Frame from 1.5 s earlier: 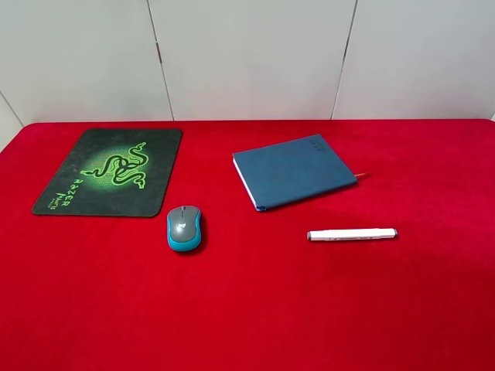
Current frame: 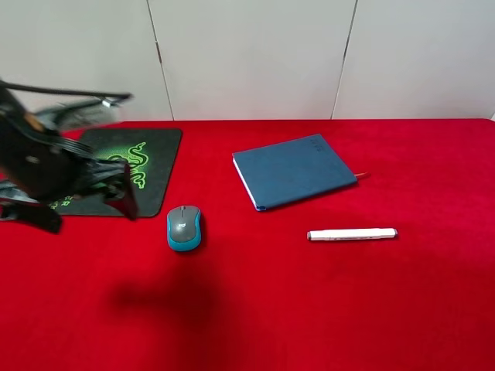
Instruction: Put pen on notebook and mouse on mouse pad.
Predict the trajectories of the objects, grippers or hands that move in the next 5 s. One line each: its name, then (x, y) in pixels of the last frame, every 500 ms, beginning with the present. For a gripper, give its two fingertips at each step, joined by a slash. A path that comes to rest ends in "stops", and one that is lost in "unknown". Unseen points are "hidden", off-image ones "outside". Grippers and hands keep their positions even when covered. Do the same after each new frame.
blue and gray computer mouse: (184, 229) (184, 229) (184, 229) (184, 229) (184, 224) (183, 219) (165, 207) (121, 184) (86, 168) (84, 168) (88, 171)
left gripper: (58, 230)/(135, 217) (102, 229)/(171, 219) (145, 227)/(208, 220) (155, 236)/(215, 229) (159, 232)/(211, 226) (164, 225)/(206, 221) (149, 211)/(186, 209) (104, 188)/(144, 188) (69, 171)/(110, 171) stops

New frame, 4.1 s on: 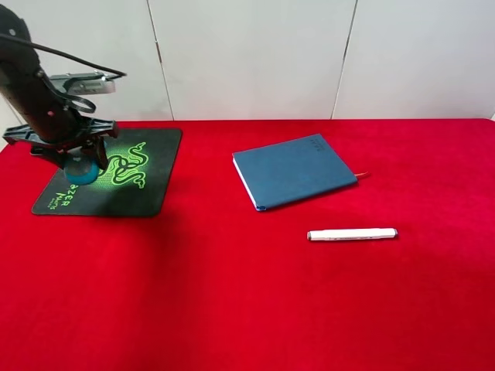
blue and gray computer mouse: (81, 165) (85, 168) (89, 173) (95, 180) stops
left gripper: (65, 168)/(105, 169) (69, 170)/(107, 172) (71, 172)/(110, 173) (67, 169)/(120, 169) (53, 159)/(111, 158) (14, 122)/(73, 119) outside outside outside outside outside

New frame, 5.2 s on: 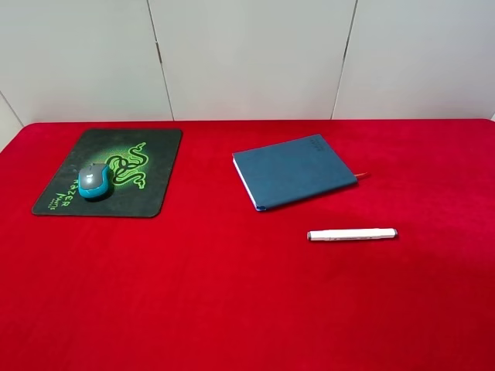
right gripper: outside outside outside outside outside (398, 194)/(413, 169) (350, 233)/(366, 208) (341, 252)/(357, 226) (338, 257)/(354, 230) (345, 248)/(352, 235) (348, 247)/(353, 239)

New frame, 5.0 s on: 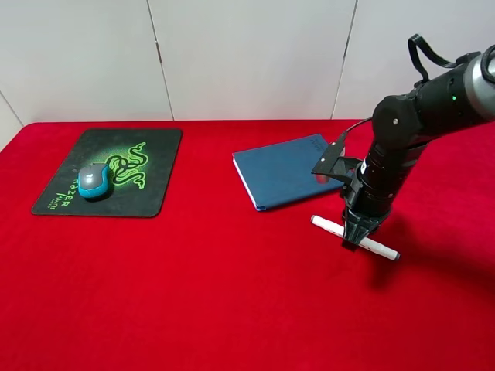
white marker pen: (355, 237) (357, 239) (354, 216) (342, 173) (323, 158) (306, 156) (299, 159) (296, 167) stops
right gripper: (348, 247)/(353, 239) (349, 247)/(353, 239) (344, 219)/(350, 211) (332, 174)/(337, 166) (315, 160)/(320, 152) (300, 158)/(305, 151) (294, 161)/(299, 154) (278, 167)/(307, 149) (276, 157)/(310, 139) (280, 109)/(323, 94) (337, 66)/(393, 49)

